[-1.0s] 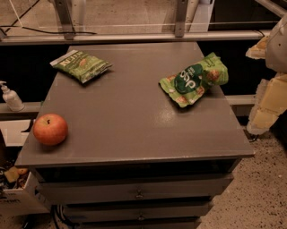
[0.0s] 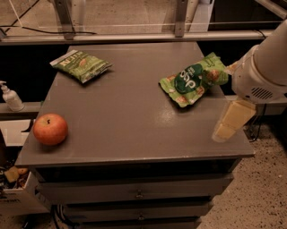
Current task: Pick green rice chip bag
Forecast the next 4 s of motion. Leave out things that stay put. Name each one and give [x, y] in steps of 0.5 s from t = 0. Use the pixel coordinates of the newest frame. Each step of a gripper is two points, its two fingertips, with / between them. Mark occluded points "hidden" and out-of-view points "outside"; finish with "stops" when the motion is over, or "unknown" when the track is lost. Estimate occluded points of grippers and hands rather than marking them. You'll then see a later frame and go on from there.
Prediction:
green rice chip bag: [194, 81] [194, 81] [194, 81] [195, 80] [196, 79] [196, 77] [198, 69] [201, 58] [199, 54]
robot gripper with yellow fingers: [217, 139]/[226, 70] [200, 126]/[213, 68] [194, 109]/[213, 55] [190, 96]/[208, 50] [188, 86]/[198, 58] [188, 82]/[196, 61] [190, 71]/[196, 55] [193, 58]/[199, 44] [195, 46]/[198, 38]

